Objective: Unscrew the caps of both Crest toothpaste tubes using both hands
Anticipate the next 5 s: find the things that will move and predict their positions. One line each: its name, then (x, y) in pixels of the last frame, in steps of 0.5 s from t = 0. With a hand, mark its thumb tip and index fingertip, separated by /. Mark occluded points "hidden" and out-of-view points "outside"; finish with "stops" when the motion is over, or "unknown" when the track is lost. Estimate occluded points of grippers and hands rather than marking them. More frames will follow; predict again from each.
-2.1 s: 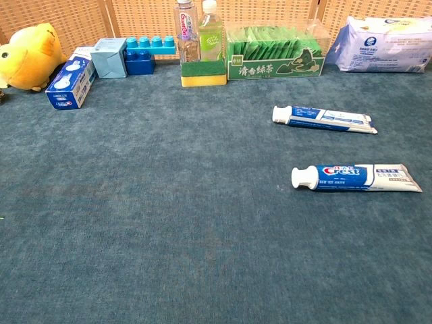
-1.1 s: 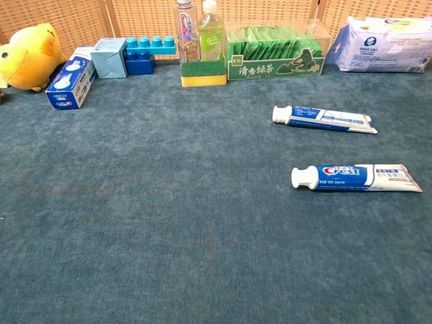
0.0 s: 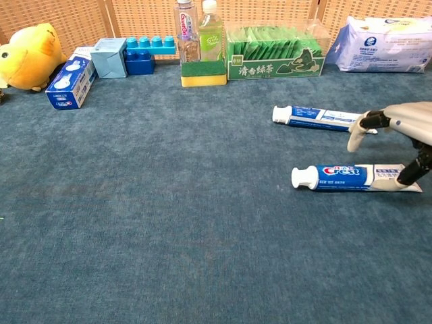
Crest toothpaste tube with large logo: (356, 178) (356, 178) (353, 180) (346, 180) (345, 175) (351, 166) (350, 159) (326, 158) (305, 162) (291, 167) (282, 169)
left robot hand: outside outside outside outside outside outside (19, 119)/(38, 74) (98, 133)/(132, 97) (177, 147)/(209, 116) (202, 156)/(232, 125) (209, 160)/(235, 131)
right robot hand: (373, 184)/(351, 150) (370, 191)/(349, 158) (362, 193)/(347, 165) (351, 190)/(340, 167) (345, 183)/(339, 159) (348, 173)/(344, 148) (346, 165)/(343, 138) (323, 164)/(321, 137) (303, 169)/(301, 141) (288, 175)/(287, 145) (280, 177)/(278, 147)

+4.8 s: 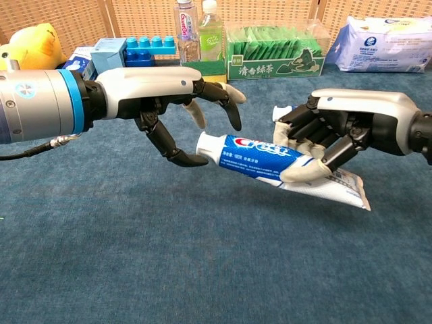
Crest toothpaste tube with large logo: (283, 169) (280, 169) (280, 172) (282, 175) (283, 176) (283, 176) (285, 177) (281, 178) (275, 178) (272, 177) (272, 175)
left robot hand: (207, 161)/(238, 130) (211, 158)/(232, 133) (212, 154)/(225, 136) (208, 148)/(215, 136) (203, 147)/(206, 139) (201, 151)/(201, 148) (199, 153)/(200, 150) (199, 153)/(202, 149) (194, 154)/(209, 144) (194, 156)/(214, 143) (195, 158)/(212, 147)
right robot hand: (281, 176)/(279, 147) (278, 177)/(277, 147) (279, 181)/(278, 150) (284, 186)/(285, 154) (288, 188)/(289, 157) (288, 189)/(290, 160) (288, 188)/(293, 162) (284, 190)/(289, 165) (279, 191)/(285, 164) (277, 190)/(286, 165) (279, 186)/(295, 163)

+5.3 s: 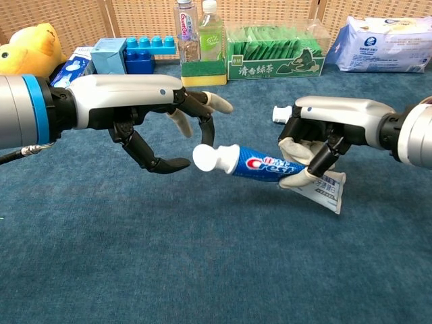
Crest toothpaste tube with large logo: (271, 173) (277, 171) (308, 160) (331, 173) (314, 188) (292, 199) stops
left robot hand: (190, 162)/(207, 148) (195, 163)/(209, 155) (146, 104)/(166, 95) (47, 66)/(70, 56) (14, 61)/(34, 50) (0, 62)/(17, 51) outside outside outside outside outside
right robot hand: (280, 183)/(301, 161) (277, 180)/(299, 158) (300, 165)/(324, 149) (323, 178)/(347, 161) (326, 171)/(324, 140) (325, 154)/(299, 111) (327, 125)/(303, 85) (323, 122)/(303, 86) (324, 122)/(308, 91) (331, 123)/(314, 94) (329, 127)/(315, 99)

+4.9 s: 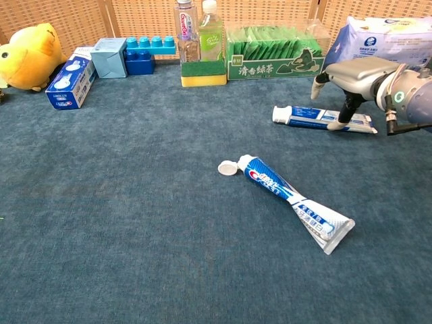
Crest toothpaste tube with small logo: (324, 119) (326, 117) (327, 115) (327, 115) (327, 115) (328, 114) (329, 114) (338, 118) (323, 130) (286, 145) (266, 150)
left robot hand: outside outside outside outside outside outside outside (30, 88)/(61, 62) (104, 102)/(131, 74) (155, 118)/(183, 92) (174, 129)/(201, 105)
right robot hand: (328, 127)/(313, 99) (334, 125)/(320, 100) (333, 123)/(322, 102) (335, 122)/(325, 105) (336, 123)/(326, 105) (333, 122)/(326, 103) (328, 119)/(328, 100) (336, 124)/(338, 101) (323, 137)/(325, 111) (286, 152)/(288, 125) (267, 158)/(269, 131)

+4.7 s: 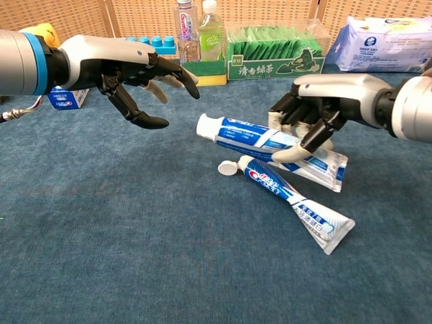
Crest toothpaste tube with small logo: (271, 149) (262, 151) (258, 152) (262, 150) (264, 149) (264, 150) (264, 151) (265, 148) (267, 138) (278, 128) (320, 126)
left robot hand: (169, 124)/(197, 98) (178, 133)/(204, 110) (187, 140)/(211, 120) (190, 141)/(207, 120) (192, 139)/(205, 118) (193, 138)/(204, 119) (190, 137)/(201, 121) (184, 136)/(192, 124) (182, 140)/(190, 129) (159, 113)/(174, 98) (22, 68)/(46, 46)
right robot hand: (273, 157)/(274, 130) (264, 159)/(265, 132) (258, 160)/(260, 133) (263, 157)/(266, 131) (267, 156)/(270, 131) (267, 156)/(271, 132) (266, 159)/(271, 135) (268, 154)/(273, 132) (271, 145)/(277, 122) (279, 137)/(287, 113) (322, 133)/(327, 110)

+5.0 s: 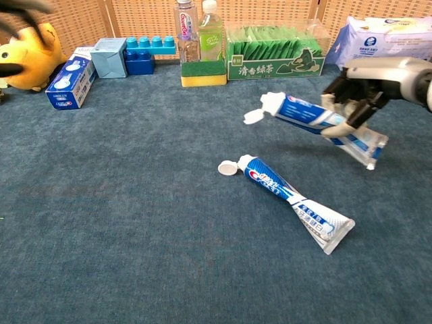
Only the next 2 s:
Crest toothpaste tube with small logo: (320, 126) (327, 144) (328, 147) stops
right robot hand: (322, 133)/(327, 110) (352, 132)/(333, 103) (395, 92)/(378, 54) outside outside

